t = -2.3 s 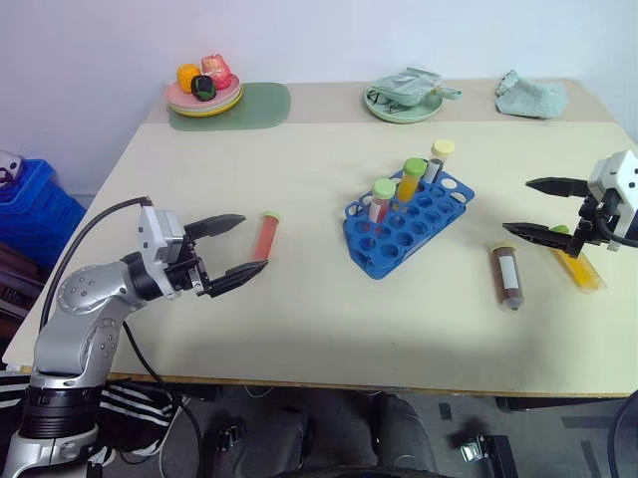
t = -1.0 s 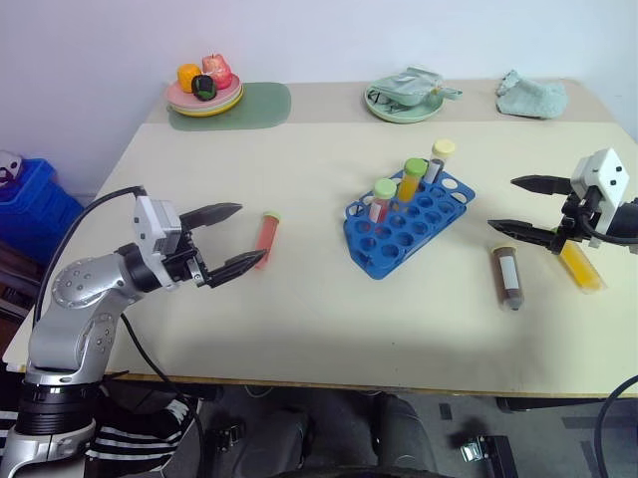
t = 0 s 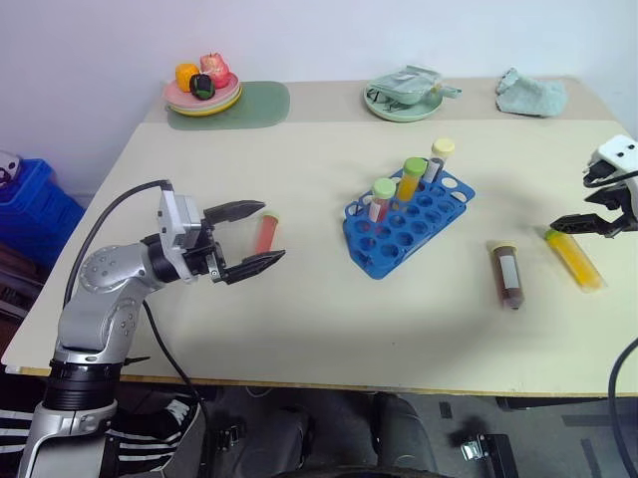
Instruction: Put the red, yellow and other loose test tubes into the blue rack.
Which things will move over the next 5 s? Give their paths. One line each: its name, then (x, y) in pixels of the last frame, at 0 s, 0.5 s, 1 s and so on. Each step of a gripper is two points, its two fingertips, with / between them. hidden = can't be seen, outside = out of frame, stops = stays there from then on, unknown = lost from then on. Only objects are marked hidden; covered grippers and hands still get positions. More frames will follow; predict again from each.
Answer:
brown test tube with cream cap: (507, 276) (506, 274) (502, 271) (500, 271) (500, 271) (499, 270) (496, 269) (495, 269) (496, 269) (497, 269) (492, 183)
yellow test tube with green cap: (575, 259) (573, 257) (567, 253) (565, 252) (565, 252) (563, 251) stops
red test tube with light green cap: (265, 240) (263, 239) (259, 242) (257, 243) (257, 243) stops
left gripper: (266, 204)/(286, 251) (269, 205)/(289, 254) (273, 204)/(293, 253) (276, 204)/(296, 254) (276, 203)/(298, 252) (279, 202)/(300, 253) (280, 201)/(301, 252) (280, 201)/(301, 252) (280, 201)/(301, 252) (280, 201)/(301, 252) (281, 195)/(301, 245)
right gripper: (584, 199)/(549, 225) (586, 223)/(549, 236) (571, 233)/(537, 245) (565, 237)/(531, 249) (566, 237)/(534, 248) (540, 212)/(519, 222) (515, 235)/(490, 244) (501, 248)/(476, 256) (496, 249)/(475, 258) (493, 250)/(477, 260) (500, 165)/(475, 174)

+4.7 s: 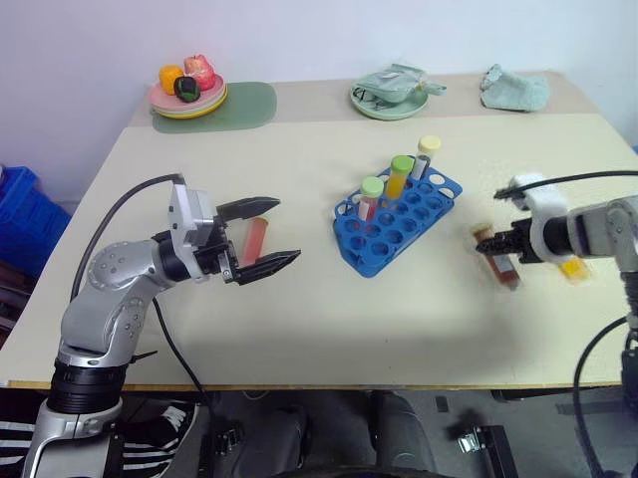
brown test tube with cream cap: (495, 256) (486, 156) (464, 146) (457, 151) (449, 157) (448, 161) (448, 164) (439, 179) stops
yellow test tube with green cap: (560, 249) (559, 249) (556, 248) (552, 246) stops
left gripper: (280, 201)/(301, 252) (281, 192)/(301, 242) (278, 188)/(299, 237) (276, 188)/(298, 236) (274, 188)/(296, 235) (274, 187)/(295, 234) (273, 184)/(294, 231) (280, 184)/(302, 231) (289, 199)/(307, 246) (292, 214)/(308, 263) (292, 215)/(311, 264)
right gripper: (491, 240)/(476, 248) (500, 138)/(471, 146) (483, 132)/(454, 132) (474, 138)/(447, 138) (465, 145)/(440, 145) (466, 149)/(439, 149) (466, 152)/(438, 152) (484, 140)/(441, 153) (551, 146)/(511, 168) (566, 234)/(532, 246) (558, 242)/(526, 254)

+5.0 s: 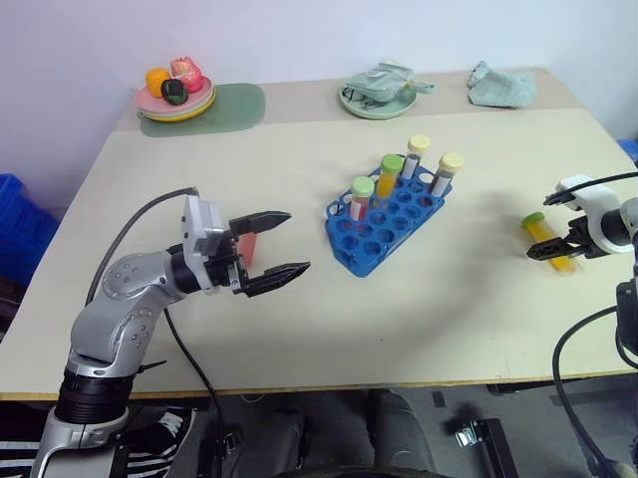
yellow test tube with green cap: (549, 244) (539, 244) (513, 230) (473, 199) (440, 178) (426, 180) (417, 186) (415, 193) (410, 200) (413, 201) (420, 202)
left gripper: (292, 215)/(311, 264) (290, 213)/(311, 260) (290, 209)/(310, 257) (290, 201)/(309, 248) (289, 194)/(308, 242) (288, 196)/(307, 243) (288, 196)/(307, 244) (287, 196)/(306, 244) (284, 199)/(302, 247) (262, 208)/(274, 245) (223, 217)/(215, 225)
right gripper: (558, 242)/(526, 254) (543, 236)/(519, 248) (519, 223)/(497, 232) (484, 194)/(458, 198) (454, 175)/(424, 174) (439, 177)/(411, 178) (430, 184)/(403, 186) (431, 184)/(399, 192) (451, 182)/(417, 204) (466, 187)/(445, 224) (427, 192)/(422, 243)

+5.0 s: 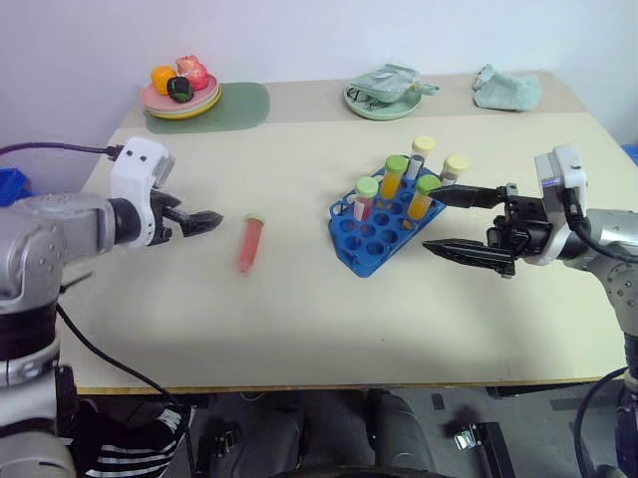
red test tube with light green cap: (250, 244) (248, 245) (244, 247) (242, 247) (244, 246) (236, 189) (266, 170) (371, 200) (404, 215) (415, 217) (409, 216)
left gripper: (223, 217)/(215, 225) (238, 229)/(216, 234) (260, 232)/(220, 236) (266, 238)/(226, 242) (256, 239)/(235, 241) (248, 181)/(237, 189) (261, 159)/(281, 170) (365, 188)/(380, 209) (400, 204)/(413, 227) (414, 205)/(425, 227) (406, 205)/(423, 225)
right gripper: (427, 192)/(422, 243) (417, 199)/(414, 248) (415, 205)/(411, 254) (414, 211)/(409, 261) (414, 215)/(410, 265) (419, 218)/(414, 266) (469, 229)/(456, 272) (477, 223)/(457, 266) (477, 220)/(454, 262) (481, 219)/(457, 260) (484, 217)/(459, 258)

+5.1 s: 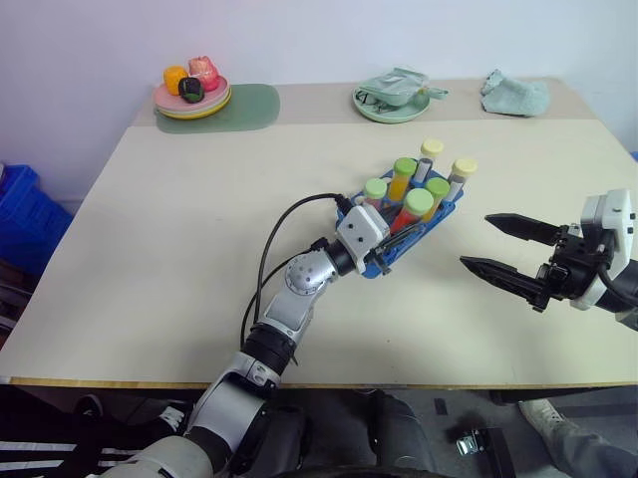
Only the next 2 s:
red test tube with light green cap: (408, 216) (407, 217) (402, 225) stops
left gripper: (405, 205)/(423, 225) (401, 207)/(421, 225) (397, 193)/(433, 227) (345, 201)/(378, 243) (265, 210)/(289, 256)

